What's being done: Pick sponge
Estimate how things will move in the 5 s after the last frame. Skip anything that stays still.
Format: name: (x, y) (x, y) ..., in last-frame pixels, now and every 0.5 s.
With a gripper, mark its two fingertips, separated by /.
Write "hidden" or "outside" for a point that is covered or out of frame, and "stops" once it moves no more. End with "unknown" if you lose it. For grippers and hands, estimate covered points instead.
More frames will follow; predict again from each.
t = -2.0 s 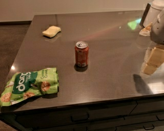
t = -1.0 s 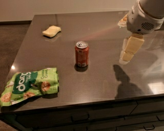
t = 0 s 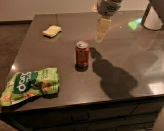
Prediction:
robot gripper: (93, 10)/(98, 41) (86, 5)/(95, 36) (81, 2)/(92, 34) (71, 5)/(88, 35) (62, 8)/(85, 35) (59, 12)/(84, 33) (57, 13)/(84, 33) (56, 14)/(83, 32) (54, 15)/(81, 31) (50, 17)/(77, 31) (45, 20)/(74, 31)

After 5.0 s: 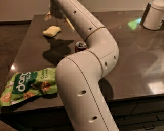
yellow sponge: (52, 31) (52, 31) (52, 31) (52, 31) (52, 31) (52, 31) (52, 31) (52, 31) (53, 31) (54, 29) (54, 27)
robot gripper: (45, 20)/(74, 31) (42, 22)/(70, 31) (40, 24)/(68, 33) (39, 26)/(67, 34) (38, 28)/(65, 34) (37, 30)/(64, 34) (36, 31)/(62, 34) (41, 34)/(59, 35) (46, 35)/(57, 36) (47, 33)/(57, 33) (47, 30)/(56, 31)

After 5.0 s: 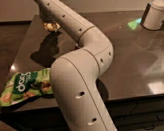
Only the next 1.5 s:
yellow sponge: (54, 27) (51, 25) (47, 24) (45, 24)
robot gripper: (47, 30)/(56, 31) (42, 28)/(53, 30) (38, 27)/(49, 29) (35, 26)/(47, 29)

